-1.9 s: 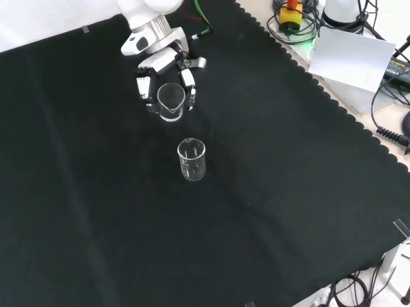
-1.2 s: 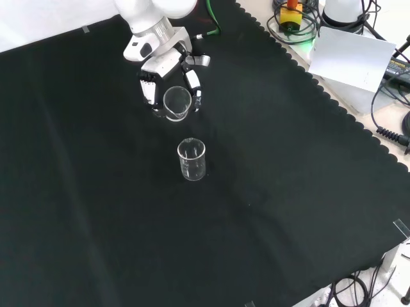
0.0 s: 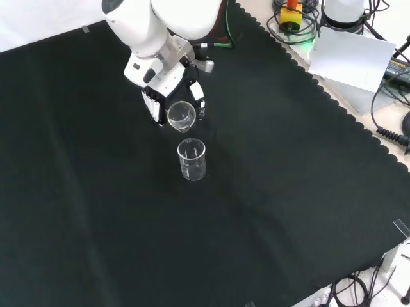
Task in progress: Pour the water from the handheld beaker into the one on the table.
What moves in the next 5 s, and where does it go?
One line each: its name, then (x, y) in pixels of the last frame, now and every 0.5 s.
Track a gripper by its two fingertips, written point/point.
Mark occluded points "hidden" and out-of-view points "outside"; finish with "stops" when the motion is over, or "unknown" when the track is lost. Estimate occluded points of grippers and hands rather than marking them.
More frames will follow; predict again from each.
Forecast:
clear glass beaker: (181, 114) (182, 114) (186, 114) (188, 116) (190, 117) (191, 117) (191, 118) (191, 119) stops
robot gripper: (163, 122)/(201, 116) (164, 122)/(202, 114) (168, 123)/(206, 113) (170, 124)/(208, 113) (172, 126)/(210, 114) (172, 126)/(210, 114) (172, 127)/(210, 115) (173, 128)/(210, 115) stops

